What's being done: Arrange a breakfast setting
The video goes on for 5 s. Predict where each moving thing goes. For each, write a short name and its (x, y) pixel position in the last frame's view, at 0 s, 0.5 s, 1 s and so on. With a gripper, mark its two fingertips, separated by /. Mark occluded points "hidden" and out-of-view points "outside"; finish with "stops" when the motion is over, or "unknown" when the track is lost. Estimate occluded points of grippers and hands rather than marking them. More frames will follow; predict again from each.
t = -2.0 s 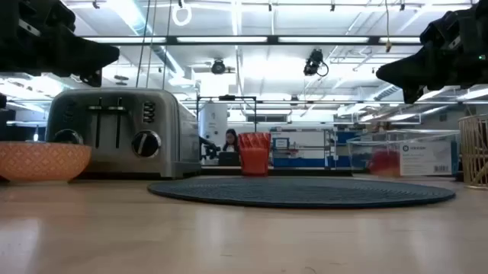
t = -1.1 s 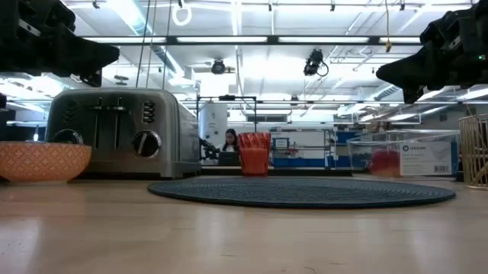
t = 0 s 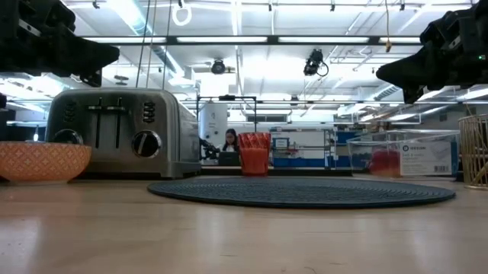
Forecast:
orange patterned bowl: (40, 162) (40, 162) (40, 162) (40, 162) (40, 162) (40, 162) (40, 162) (40, 162) (40, 162) (37, 162) (56, 145)
robot's left gripper: (122, 56)/(119, 53) (122, 55)/(119, 53) (126, 39)/(124, 36) (128, 22)/(127, 19) (129, 2)/outside (90, 33)/(90, 32) (62, 111)/(70, 107) (58, 142)/(67, 140) (50, 164)/(58, 168) (50, 165)/(51, 166) (57, 146)/(57, 146)
robot's right gripper: (375, 61)/(373, 65) (375, 61)/(373, 65) (370, 50)/(369, 55) (359, 10)/(358, 14) outside (305, 0)/(306, 8) (308, 52)/(312, 64) (305, 53)/(309, 66) (300, 48)/(304, 61) (293, 19)/(294, 36) outside/(301, 8)

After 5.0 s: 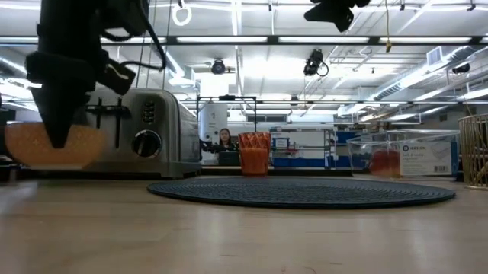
orange patterned bowl: (56, 145) (108, 132) (185, 110) (252, 114) (280, 151) (281, 155) (281, 155) (281, 155) (287, 161) stops
robot's left gripper: (57, 146)/(57, 146) (83, 133)/(81, 133) (161, 110)/(158, 110) (234, 121)/(233, 121) (262, 159)/(260, 161) (264, 164)/(262, 165) (265, 164)/(262, 165) (265, 163)/(262, 165) (267, 162)/(262, 165) (266, 152)/(258, 158) (194, 104)/(184, 100)
robot's right gripper: outside/(301, 8) (305, 1)/(302, 22) (325, 60)/(324, 77) (381, 51)/(376, 67) (385, 50)/(380, 67) (376, 48)/(372, 67) (369, 50)/(366, 68) (369, 50)/(366, 68) (370, 49)/(367, 68) (362, 55)/(359, 71) (363, 104)/(355, 111)

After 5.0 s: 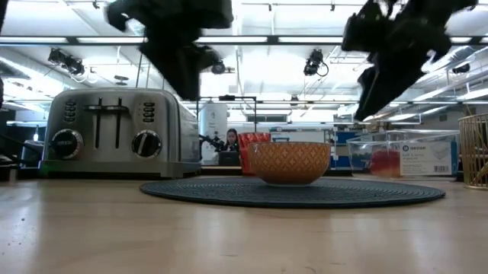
orange patterned bowl: (289, 162) (289, 162) (278, 162) stops
round dark blue placemat: (292, 192) (292, 192) (281, 193) stops
robot's left gripper: (194, 104)/(184, 100) (121, 71)/(109, 61) (134, 36)/(127, 23) (162, 124)/(158, 119) (183, 183)/(180, 186) (182, 184)/(179, 187) (195, 129)/(193, 126) outside outside stops
robot's right gripper: (363, 104)/(355, 111) (342, 156)/(333, 155) (328, 148)/(320, 151) (330, 152)/(324, 154) (326, 155)/(320, 156) (319, 151)/(313, 154) (321, 96)/(316, 104) (330, 63)/(332, 79) (348, 49)/(342, 72) (404, 39)/(377, 71) (407, 53)/(379, 83)

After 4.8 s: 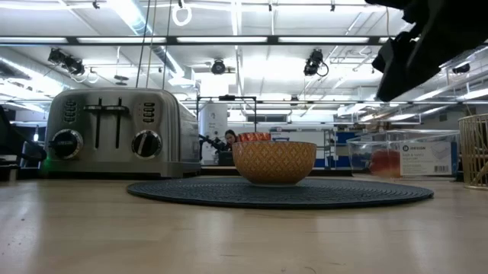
robot's right gripper: (408, 55)/(380, 84) (406, 52)/(378, 82) outside/(376, 41) outside outside outside/(329, 4) outside outside outside outside outside

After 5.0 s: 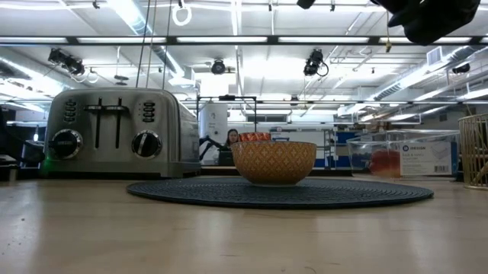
pink cereal box: hidden hidden hidden hidden hidden hidden hidden (400, 4) (394, 8) (385, 15) (382, 16)
robot's left gripper: outside outside outside outside outside outside outside outside (186, 27)/(195, 15) (186, 29)/(194, 18) (191, 25)/(200, 12)

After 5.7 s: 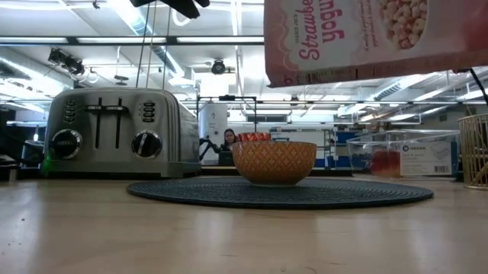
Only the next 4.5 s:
pink cereal box: (381, 15) (366, 24) (367, 35) (369, 45) (365, 50) (362, 52) (356, 50) (352, 48) stops
robot's left gripper: (197, 21)/(206, 7) (202, 15)/(211, 1) (203, 6)/outside (209, 2)/outside (209, 2)/outside (206, 3)/outside (206, 3)/outside (203, 1)/outside outside outside

